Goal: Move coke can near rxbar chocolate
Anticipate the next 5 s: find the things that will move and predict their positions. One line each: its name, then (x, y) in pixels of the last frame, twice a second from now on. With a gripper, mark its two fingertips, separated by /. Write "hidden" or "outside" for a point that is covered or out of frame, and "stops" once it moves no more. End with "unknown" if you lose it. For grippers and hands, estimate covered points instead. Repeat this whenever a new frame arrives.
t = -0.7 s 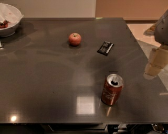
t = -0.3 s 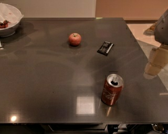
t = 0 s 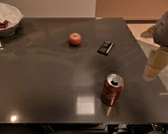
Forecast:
red coke can: (112, 90) (112, 90) (112, 90) (112, 90) (112, 90) (112, 90) (112, 87) (112, 79) (113, 65) (115, 55) (118, 48)
robot gripper: (141, 36)/(146, 79) (131, 45)/(143, 89) (120, 52)/(137, 97) (111, 58)/(130, 104) (107, 62)/(125, 108) (104, 71)/(116, 102) (104, 73)/(112, 94) (106, 67)/(110, 83) (107, 53)/(109, 67) (111, 44)/(111, 56) (115, 38)/(114, 47)

